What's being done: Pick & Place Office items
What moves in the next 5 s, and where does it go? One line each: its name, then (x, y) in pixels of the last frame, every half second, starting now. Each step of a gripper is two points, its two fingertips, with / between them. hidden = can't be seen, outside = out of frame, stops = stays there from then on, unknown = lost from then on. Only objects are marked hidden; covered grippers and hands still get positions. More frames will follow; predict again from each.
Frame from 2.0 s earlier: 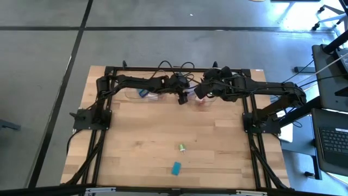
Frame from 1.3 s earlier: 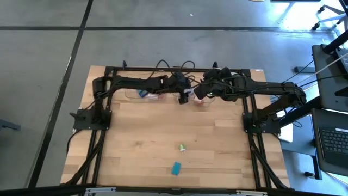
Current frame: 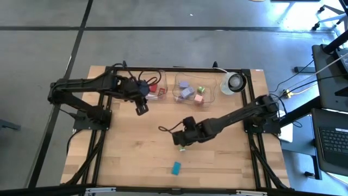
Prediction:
small green and white plug: (182, 148) hidden hidden hidden (185, 114) hidden hidden hidden hidden hidden hidden
robot's left gripper: (145, 94)/(147, 100) (145, 104)/(148, 109) (145, 109)/(147, 115) (145, 107)/(147, 112) (145, 99)/(148, 105) (143, 84)/(147, 89) (141, 78)/(145, 83) (141, 73)/(145, 77) (144, 74)/(148, 78) stops
robot's right gripper: (179, 135)/(186, 133) (180, 145)/(187, 143) (179, 147)/(186, 145) (180, 147)/(184, 145) (179, 116)/(183, 113) (180, 93)/(185, 88) (193, 83)/(198, 80) (197, 87)/(201, 86) (197, 90)/(202, 88) (196, 91)/(201, 89) (194, 88)/(202, 84)

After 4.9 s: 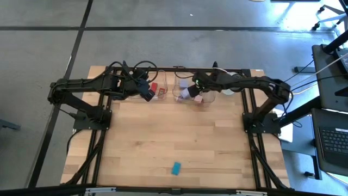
teal rectangular block: (176, 168) (176, 168) (176, 168) (176, 168) (176, 168) (176, 168) (176, 168) (175, 166) (171, 152) (171, 116) (175, 101)
robot's left gripper: (145, 76)/(149, 80) (146, 83)/(149, 88) (165, 113)/(170, 119) (162, 135)/(167, 141) (151, 143)/(158, 146) (145, 155)/(151, 157) (139, 162)/(145, 163) (140, 161)/(146, 162) (143, 157)/(148, 159) (153, 137)/(157, 141) (157, 123)/(164, 127)
robot's right gripper: (194, 89)/(202, 85) (187, 92)/(194, 88) (198, 105)/(203, 98) (201, 126)/(200, 115) (192, 157)/(185, 149) (183, 166)/(176, 159) (181, 170)/(174, 164) (181, 169)/(175, 164) (174, 156)/(171, 150) (170, 119)/(170, 111) (173, 99)/(176, 92)

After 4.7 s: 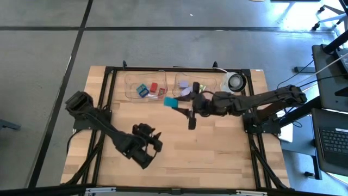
teal rectangular block: (171, 102) (178, 100) (185, 99) (183, 99) (181, 100) (181, 100) (182, 99) (172, 87) hidden hidden hidden
robot's left gripper: (155, 129)/(161, 132) (158, 118)/(166, 123) (167, 99)/(175, 101) (177, 96)/(183, 98) (177, 95)/(182, 97) (181, 98)/(183, 99) (182, 98)/(183, 99) (179, 86)/(180, 87) (151, 80)/(152, 80) (139, 90)/(141, 91) (135, 91)/(138, 92)
robot's right gripper: (172, 108)/(173, 100) (179, 95)/(182, 88) (186, 102)/(188, 96) (185, 103)/(187, 96) (181, 103)/(184, 96) (181, 103)/(184, 96) (185, 107)/(188, 95) (208, 100)/(213, 90) (212, 104)/(218, 97) (208, 107)/(214, 101) (208, 106)/(214, 101)

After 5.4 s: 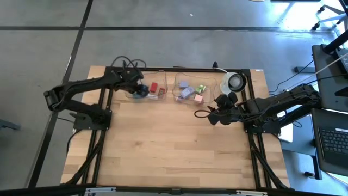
robot's left gripper: (136, 90)/(141, 91) (135, 74)/(139, 76) (125, 74)/(128, 76) (122, 79)/(124, 82) (128, 83)/(129, 85) (131, 86)/(132, 88) stops
robot's right gripper: (208, 106)/(214, 101) (208, 113)/(212, 106) (207, 110)/(212, 103) (203, 116)/(207, 109) (203, 115)/(207, 110) (209, 111)/(213, 105) (214, 110)/(216, 104) (215, 112)/(217, 106) (216, 109)/(218, 103) stops

